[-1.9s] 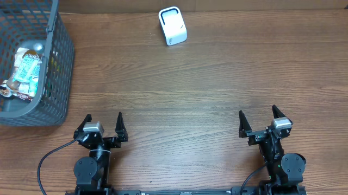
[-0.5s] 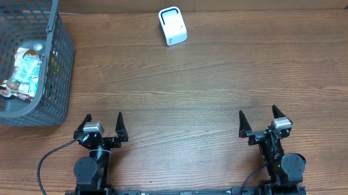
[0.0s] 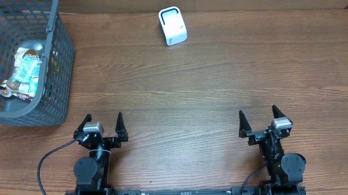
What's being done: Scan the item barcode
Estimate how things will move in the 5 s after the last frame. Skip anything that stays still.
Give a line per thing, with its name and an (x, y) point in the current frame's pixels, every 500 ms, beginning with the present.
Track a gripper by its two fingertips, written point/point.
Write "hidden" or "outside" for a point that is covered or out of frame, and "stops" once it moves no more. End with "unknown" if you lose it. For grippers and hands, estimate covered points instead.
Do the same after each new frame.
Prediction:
robot's left gripper: (91, 115)/(119, 113) (91, 115)/(119, 113) (91, 115)/(119, 113) (91, 115)/(119, 113) (91, 115)/(119, 113) (91, 115)/(119, 113) (91, 115)/(119, 113) (97, 112)/(126, 114) (81, 102)/(116, 106) (90, 49)/(122, 50) (7, 53)/(42, 41)

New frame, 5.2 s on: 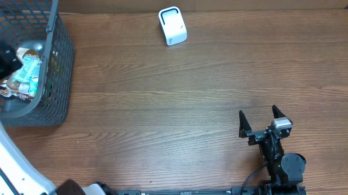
green-lidded jar: (35, 87) (35, 87) hidden hidden hidden hidden hidden hidden hidden (25, 96) hidden
robot's left gripper: outside/(12, 52) (8, 85)/(35, 73) (25, 90)/(49, 81) (37, 93)/(60, 85) (40, 93)/(55, 88) (38, 94)/(55, 88) (40, 93)/(56, 88) (38, 94)/(53, 88) outside/(10, 55) (33, 56)/(54, 48) (107, 57)/(128, 58)

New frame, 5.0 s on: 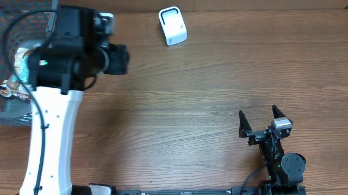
green-lidded jar: hidden (160, 79) (182, 85) (200, 90) stops
robot's left gripper: (107, 57)/(128, 58) (153, 72)/(171, 73) (189, 84)/(205, 86) (194, 85)/(209, 86) (194, 88)/(210, 89) (192, 86)/(217, 88) (154, 33)/(186, 29) (19, 26)/(53, 10) outside/(28, 37) (29, 56)/(53, 49) (43, 58)/(54, 55)

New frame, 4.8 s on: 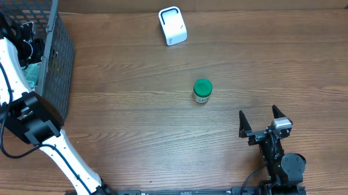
yellow bottle with silver cap: (46, 58) (45, 58) (12, 27) (63, 34) (136, 48) (167, 60) (179, 63) (186, 60) (191, 60) (190, 64) (189, 69)
robot's left gripper: (40, 59)/(57, 54) (43, 58)/(52, 55) outside/(3, 19) (48, 38)/(61, 34) (131, 45)/(142, 46) (163, 56)/(173, 56) (176, 61)/(185, 61) (181, 61)/(189, 61) (186, 56)/(195, 57) (188, 62)/(196, 64) (185, 60)/(194, 63)

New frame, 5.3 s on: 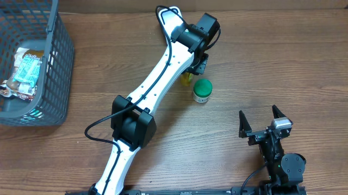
green-lidded jar: (202, 91) (209, 96) (212, 99) stops
yellow bottle with silver cap: (189, 72) (197, 74) (195, 70) (191, 65) (190, 67) stops
robot's left gripper: (185, 66)/(193, 68) (197, 73)/(205, 76) (191, 62)/(199, 64) (188, 61)/(196, 62) (184, 64)/(199, 67) (183, 56)/(207, 60) (130, 23)/(160, 20) (28, 46)/(61, 26) (2, 73)/(29, 48) (10, 98)/(32, 72) (16, 100)/(35, 78)

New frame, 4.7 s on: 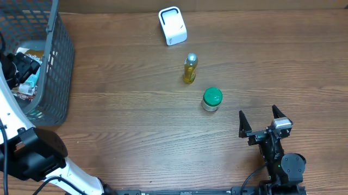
small teal and white pack: (33, 113) (33, 113) (33, 113) (33, 113) (33, 113) (33, 113) hidden hidden hidden (123, 60) (157, 83)
robot's left gripper: (13, 100)/(35, 75) (17, 99)/(34, 79) (15, 106)/(32, 85) (11, 107)/(27, 85) (14, 110)/(30, 89) (25, 120)/(38, 101) (37, 117)/(41, 110) (26, 99)/(26, 98) (26, 52)/(27, 52) (111, 51)/(111, 51) (160, 81)/(160, 81)

